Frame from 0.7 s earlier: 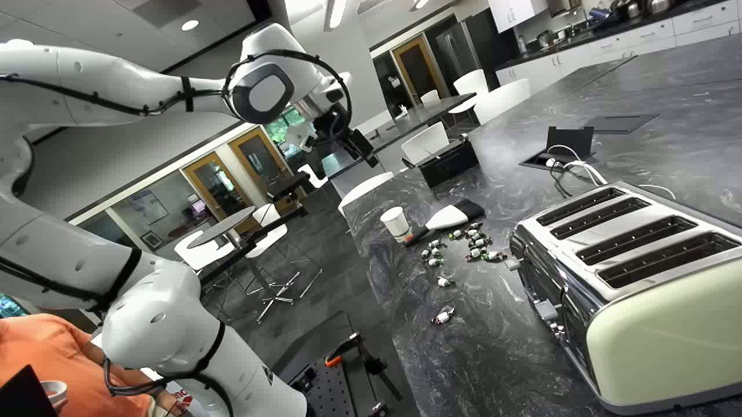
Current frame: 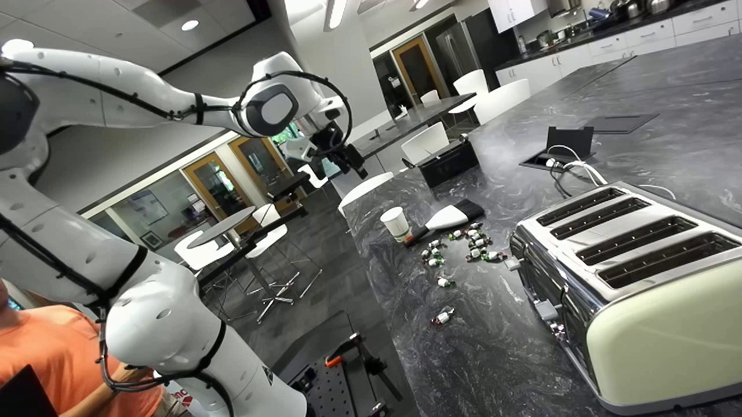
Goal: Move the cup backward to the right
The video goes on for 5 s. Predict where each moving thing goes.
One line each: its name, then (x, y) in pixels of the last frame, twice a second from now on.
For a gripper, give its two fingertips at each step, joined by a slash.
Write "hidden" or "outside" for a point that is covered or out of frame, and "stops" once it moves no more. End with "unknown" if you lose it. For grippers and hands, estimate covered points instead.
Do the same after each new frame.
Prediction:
white paper cup: (398, 225) (398, 225) (398, 225) (398, 225) (398, 225) (398, 225) (399, 214) (401, 198) (403, 183) (438, 169) (469, 173)
gripper: (365, 175)/(348, 171) (378, 191)/(363, 190) (397, 203)/(384, 202) (400, 211)/(387, 208) (401, 216)/(388, 213) (403, 219)/(392, 216) (401, 225)/(397, 224) (395, 222)/(395, 222) (396, 186)/(395, 186) (436, 159)/(436, 159) (471, 172)/(471, 172)

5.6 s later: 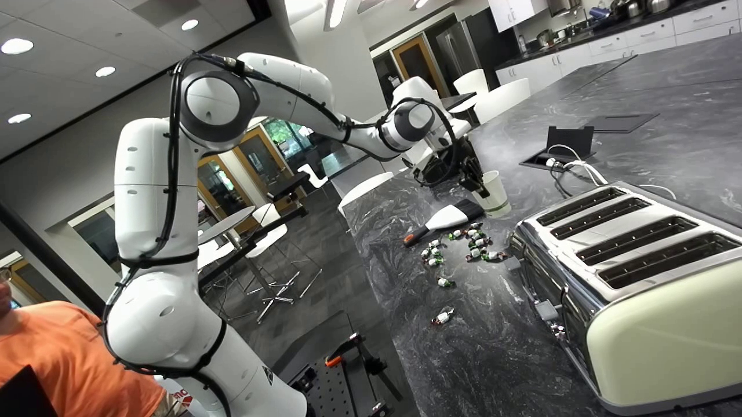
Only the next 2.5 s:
white paper cup: (492, 195) (494, 205) stops
gripper: (486, 195)/(487, 195) (489, 206)/(489, 206) (494, 209)/(494, 208) (494, 212)/(494, 206) (481, 191)/(480, 175) (460, 167)/(456, 151)

